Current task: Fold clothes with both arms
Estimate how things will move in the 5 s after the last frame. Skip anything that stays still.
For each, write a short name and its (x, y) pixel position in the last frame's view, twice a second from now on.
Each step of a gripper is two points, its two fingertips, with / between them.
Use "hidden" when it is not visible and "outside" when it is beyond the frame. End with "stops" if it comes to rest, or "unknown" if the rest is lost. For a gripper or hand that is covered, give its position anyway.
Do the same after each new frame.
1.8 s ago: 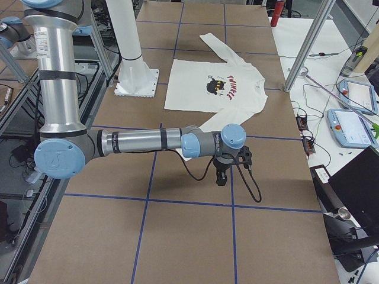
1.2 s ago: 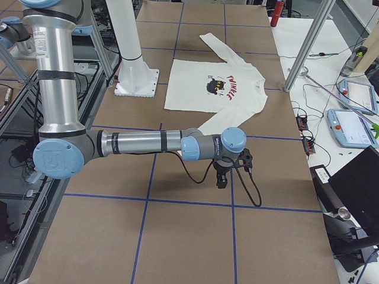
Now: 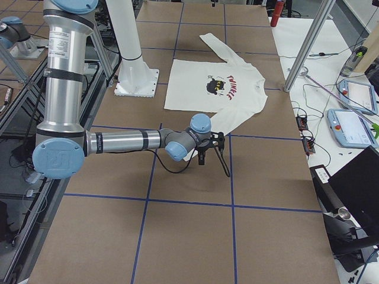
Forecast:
robot's left gripper: (216, 4)/(213, 8) (215, 5)/(212, 9) (215, 5)/(212, 9) (215, 5)/(212, 9) (215, 5)/(212, 9) (215, 5)/(212, 9) (216, 5)/(213, 9) (216, 5)/(213, 9) (217, 7)/(213, 11) (214, 23)/(212, 27) (210, 32)/(209, 36)
robot's right gripper: (203, 148)/(203, 163) (191, 145)/(190, 159) (190, 150)/(187, 163) (188, 151)/(185, 163) (186, 156)/(185, 161) (184, 150)/(184, 150) (209, 97)/(209, 98) (230, 54)/(230, 54) (223, 47)/(222, 50) (227, 44)/(225, 54) (233, 64)/(230, 75)

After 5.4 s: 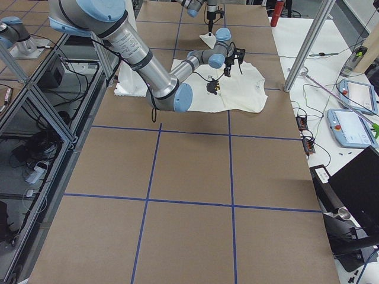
robot's left gripper: (209, 34)/(209, 37) (210, 36)/(210, 36) (221, 38)/(221, 38) (229, 58)/(229, 59) (225, 87)/(226, 87) (220, 77)/(222, 78) (213, 56)/(215, 57) (211, 54)/(213, 55) (211, 55)/(212, 56) (211, 55)/(212, 56) (206, 57)/(208, 59)
robot's right gripper: (233, 65)/(229, 77) (233, 66)/(230, 77) (239, 81)/(236, 93) (239, 116)/(240, 131) (238, 125)/(238, 141) (232, 114)/(231, 128) (199, 95)/(194, 108) (171, 95)/(165, 105) (167, 102)/(162, 109) (167, 108)/(165, 110) (166, 105)/(166, 105)

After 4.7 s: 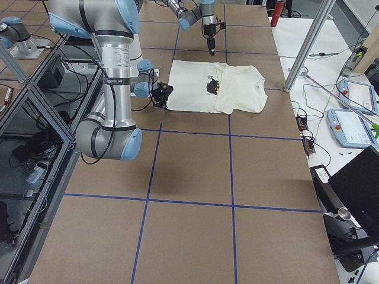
cream long-sleeved shirt: (216, 87) (216, 86) (216, 86) (216, 86) (215, 86) (211, 85) (209, 85) (215, 86) (221, 86) (224, 87) (225, 87)
robot's left gripper: (211, 55)/(212, 56) (191, 59)/(194, 62) (175, 59)/(178, 63) (172, 60)/(174, 64) (173, 62)/(173, 62) (170, 55)/(170, 55) (162, 48)/(162, 48) (193, 51)/(193, 51) (222, 52)/(222, 52) (229, 58)/(229, 58) (233, 56)/(233, 56)
robot's right gripper: (166, 109)/(166, 109) (166, 103)/(166, 103) (166, 102)/(166, 103) (166, 102)/(166, 102) (166, 102)/(166, 102) (163, 96)/(163, 96) (159, 86)/(159, 86) (189, 85)/(189, 85) (231, 96)/(231, 96) (246, 101)/(246, 101) (248, 102)/(248, 102)

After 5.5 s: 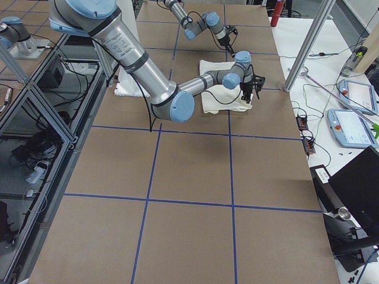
cream long-sleeved shirt: (226, 87) (226, 87) (226, 87) (226, 87) (226, 87) (224, 88) (202, 96) (183, 102) stops
robot's left gripper: (233, 57)/(233, 57) (232, 54)/(234, 56) (231, 54)/(233, 57) (230, 54)/(232, 56) (229, 53)/(231, 56) (229, 54)/(231, 56) (229, 54)/(231, 56) (221, 56)/(222, 58) (200, 63)/(202, 65) (189, 71)/(191, 73) (192, 73)/(193, 74)
robot's right gripper: (248, 102)/(248, 103) (243, 95)/(240, 102) (223, 97)/(217, 107) (210, 103)/(204, 112) (207, 106)/(203, 112) (202, 111)/(202, 111) (172, 102)/(172, 102) (141, 92)/(140, 93) (156, 89)/(149, 99) (180, 94)/(172, 107) (182, 96)/(174, 109)

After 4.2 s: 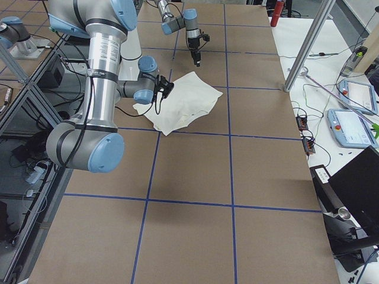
cream long-sleeved shirt: (181, 103) (181, 103) (181, 103) (181, 103) (181, 103) (181, 103) (181, 102) (184, 100) (197, 94) (216, 85) (220, 83)
robot's left gripper: (193, 67)/(195, 69) (189, 72)/(191, 74) (195, 73)/(195, 73) (198, 71)/(198, 71) (195, 71)/(196, 73) (190, 73)/(192, 75) (190, 74)/(192, 76) (193, 74)/(193, 74) (216, 67)/(216, 67) (247, 67)/(247, 67) (243, 63)/(244, 64)
robot's right gripper: (169, 91)/(161, 103) (181, 95)/(173, 108) (182, 96)/(174, 109) (182, 97)/(174, 110) (186, 96)/(178, 108) (194, 92)/(186, 105) (194, 90)/(186, 102) (195, 89)/(186, 101) (195, 89)/(187, 102) (197, 88)/(189, 100) (202, 79)/(193, 90)

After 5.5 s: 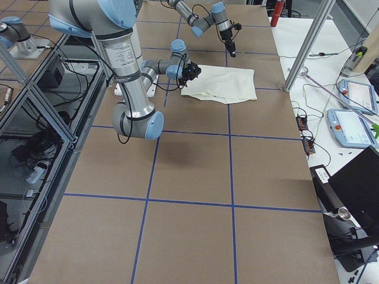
cream long-sleeved shirt: (220, 83) (220, 83) (220, 83) (220, 84) (218, 85) (217, 85) (216, 86) (215, 86) (215, 86) (212, 85) (209, 84)
robot's left gripper: (232, 57)/(234, 58) (232, 58)/(234, 58) (231, 58)/(233, 59) (231, 59)/(233, 59) (231, 59)/(233, 59) (225, 58)/(227, 59) (202, 58)/(205, 58) (181, 65)/(184, 66) (177, 68)/(180, 69) stops
robot's right gripper: (197, 78)/(188, 86) (190, 82)/(181, 90) (188, 85)/(179, 92) (188, 87)/(181, 93) (185, 90)/(184, 90) (182, 89)/(182, 89) (179, 89)/(179, 89) stops

